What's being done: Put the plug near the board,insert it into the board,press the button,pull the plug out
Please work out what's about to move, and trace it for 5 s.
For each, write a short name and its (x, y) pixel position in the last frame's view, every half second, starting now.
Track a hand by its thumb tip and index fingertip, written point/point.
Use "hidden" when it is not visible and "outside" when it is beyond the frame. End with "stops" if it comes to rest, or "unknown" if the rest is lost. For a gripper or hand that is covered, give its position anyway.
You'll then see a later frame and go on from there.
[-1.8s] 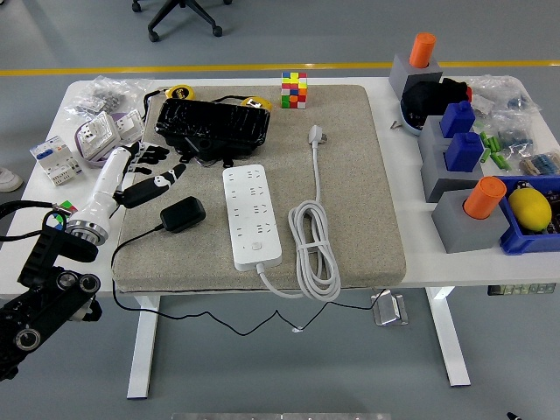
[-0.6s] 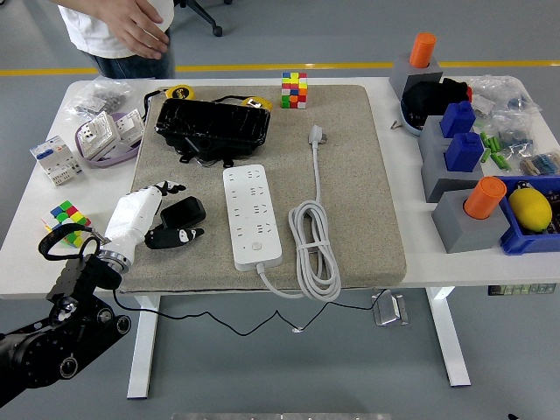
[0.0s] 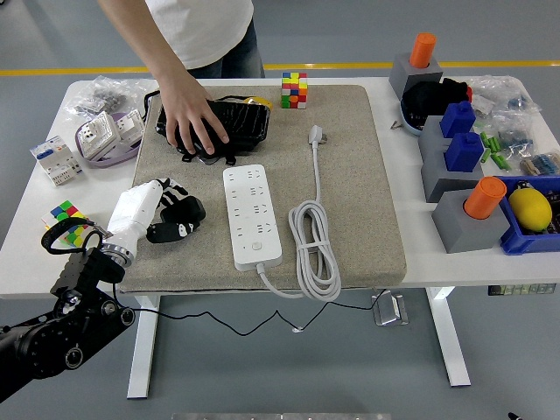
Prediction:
black power adapter plug: (183, 214) (182, 213) (204, 203) (219, 204) (222, 209) (220, 210) (220, 211) stops
black plastic-wrapped device: (213, 129) (211, 115) (321, 96) (354, 91) (347, 93) stops
Rubik's cube: (67, 224) (67, 224) (66, 223) (66, 223) (66, 224) (66, 224) (66, 224) (66, 224) (73, 205) (128, 156) (194, 125)
left robot hand: (197, 225)/(187, 193) (196, 222)/(184, 192) (213, 215)/(204, 180) (227, 216)/(220, 178) (230, 220)/(224, 180) (228, 221)/(222, 182) (226, 222)/(221, 183) (226, 224)/(222, 186) (225, 227)/(226, 186) (226, 228)/(230, 183) (233, 216)/(228, 168)
human hand on the left: (213, 102)/(227, 141) (216, 88)/(235, 133) (329, 70)/(342, 114) (360, 66)/(373, 109) (291, 113)/(300, 141) (252, 144)/(258, 165) (254, 145)/(258, 167) (223, 147)/(223, 166) (117, 155)/(97, 170) (133, 139)/(118, 163) (220, 126)/(219, 150)

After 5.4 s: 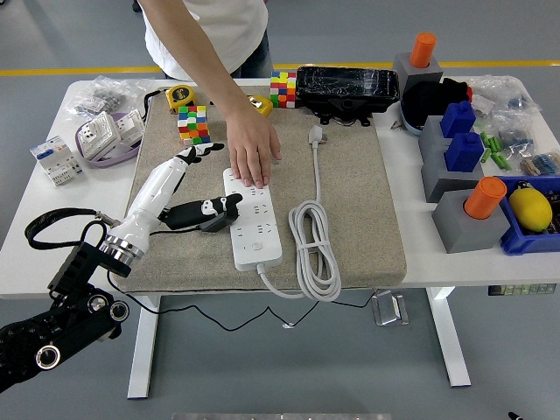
left robot hand: (241, 197)/(222, 146) (228, 228)/(213, 200) (237, 228)/(222, 205) (247, 223)/(232, 200) (257, 221)/(242, 196) (264, 222)/(250, 195) (272, 223)/(259, 197) (281, 225)/(269, 199) (285, 216)/(274, 190) (278, 232)/(269, 209) (265, 265)/(265, 236)

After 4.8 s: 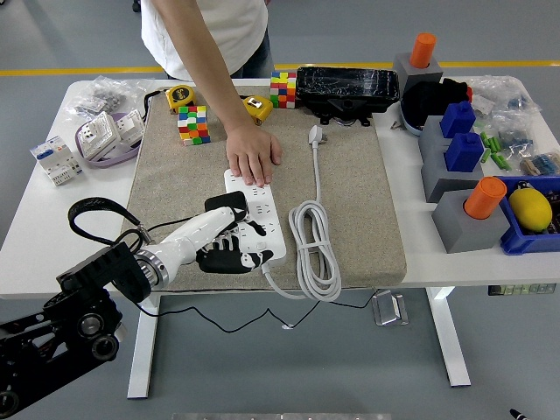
left robot hand: (271, 254)/(264, 234) (255, 282)/(267, 241) (250, 286)/(263, 244) (263, 264)/(273, 224) (274, 233)/(274, 206) (271, 207)/(262, 200) (270, 212)/(260, 205) (270, 210)/(260, 203) (266, 250)/(265, 225) (249, 281)/(260, 241) (248, 286)/(261, 246)
human hand on the left: (277, 164)/(269, 183) (277, 164)/(269, 183) (277, 164)/(269, 183) (276, 128)/(268, 144) (243, 56)/(236, 73) outside outside outside outside outside outside
human hand on the right: outside outside outside (285, 10)/(291, 13) (254, 28)/(260, 33) (146, 53)/(156, 60) (17, 48)/(10, 60) outside outside outside outside

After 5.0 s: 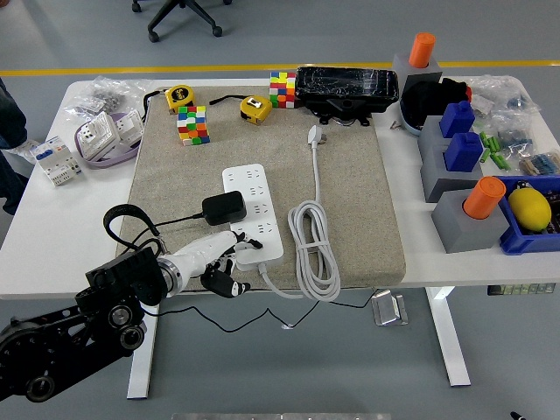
black power adapter plug: (224, 208) (223, 208) (223, 208) (223, 207) (224, 207) (224, 207) (223, 206) (212, 197) (193, 211) (189, 214) (190, 221)
left robot hand: (248, 286)/(261, 246) (258, 280)/(269, 241) (273, 219)/(265, 199) (260, 217)/(249, 184) (245, 222)/(233, 180) (237, 223)/(222, 190) (236, 219)/(222, 188) (220, 210)/(210, 178) (204, 224)/(192, 193) (200, 226)/(187, 196) (200, 197)/(180, 158)
human hand with watch and ring: outside (33, 15)/(43, 21) (141, 76)/(165, 86) (209, 164)/(235, 173) (216, 165)/(239, 179) (216, 161)/(238, 179) (217, 162)/(237, 180) (219, 158)/(238, 180) (215, 148)/(228, 161) outside outside

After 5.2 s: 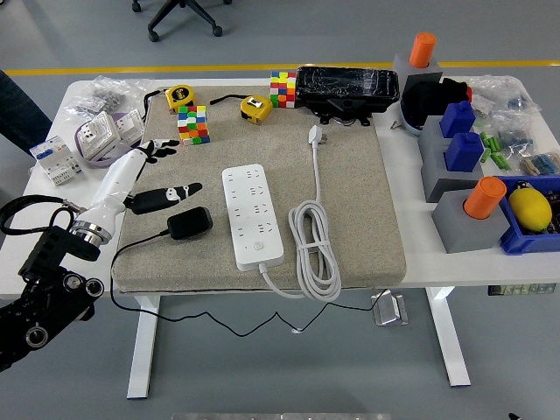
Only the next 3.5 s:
black power adapter plug: (190, 223) (191, 225) (191, 226) (192, 227) (192, 230) (193, 238) stops
left robot hand: (200, 186)/(178, 143) (125, 129)/(102, 112) (100, 130)/(83, 123) (99, 132)/(83, 126) stops

